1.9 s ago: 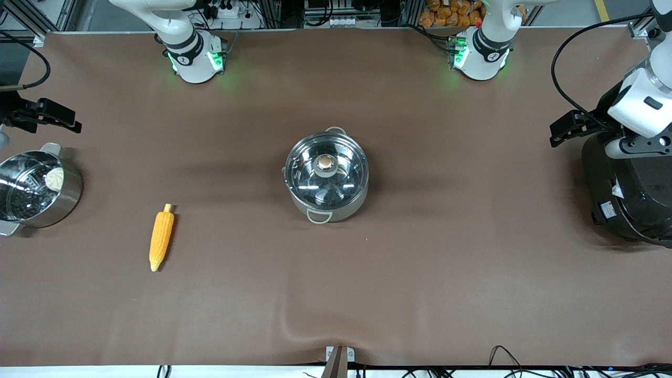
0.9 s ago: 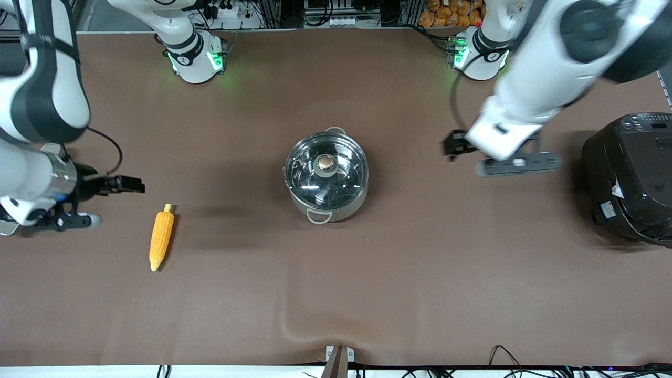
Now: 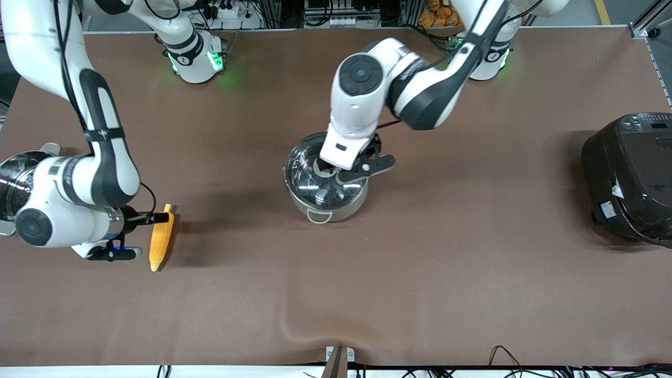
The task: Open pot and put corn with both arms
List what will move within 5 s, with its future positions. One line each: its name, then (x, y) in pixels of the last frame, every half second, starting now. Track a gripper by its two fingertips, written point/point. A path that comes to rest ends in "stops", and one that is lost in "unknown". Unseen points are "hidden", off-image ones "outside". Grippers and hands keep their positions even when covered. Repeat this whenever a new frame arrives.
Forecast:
yellow corn cob: (161, 237) (161, 237) (161, 237) (161, 237) (161, 237) (161, 237) (163, 235) (167, 231) (170, 227) (204, 217) (272, 198)
glass pot lid with knob: (327, 169) (327, 169) (327, 169) (327, 169) (327, 169) (327, 169) (335, 169) (355, 170) (374, 170) (409, 183) (456, 207)
robot's left gripper: (331, 171)/(363, 160) (317, 176)/(343, 166) (313, 173)/(336, 163) (315, 173)/(336, 164) (316, 173)/(335, 165) (315, 172)/(333, 164) (317, 170)/(332, 163) (318, 169)/(332, 162) (330, 155)/(347, 147) (403, 180)/(421, 172) (455, 212)/(472, 205)
robot's right gripper: (136, 217)/(165, 216) (141, 227)/(168, 227) (146, 228)/(173, 228) (150, 234)/(177, 233) (148, 233)/(174, 231) (151, 233)/(174, 231) (157, 233)/(170, 232) (160, 235)/(161, 235) (170, 224)/(171, 223) (192, 215)/(193, 215) (272, 189)/(273, 188)

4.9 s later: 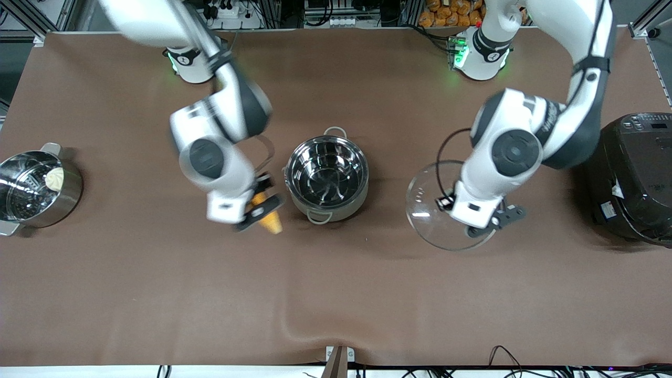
yellow corn cob: (261, 203) (308, 183) (319, 178) (328, 174) stops
glass pot lid with knob: (453, 205) (465, 214) (468, 211) stops
robot's left gripper: (446, 206)/(463, 199) (462, 215)/(477, 209) (467, 211)/(481, 206) (465, 208)/(479, 203) (463, 211)/(483, 204) (471, 222)/(499, 212) (503, 209)/(538, 202) (521, 188)/(562, 183) (536, 172)/(579, 168) (547, 156)/(592, 154) (547, 143)/(593, 144)
robot's right gripper: (253, 198)/(254, 197) (301, 184)/(302, 183) (316, 181)/(317, 180) (316, 178)/(325, 171) (310, 181)/(333, 165) (295, 182)/(321, 167) (230, 195)/(264, 185) (128, 183)/(167, 171) (66, 162)/(108, 153) (50, 135)/(91, 132) (52, 133)/(92, 133)

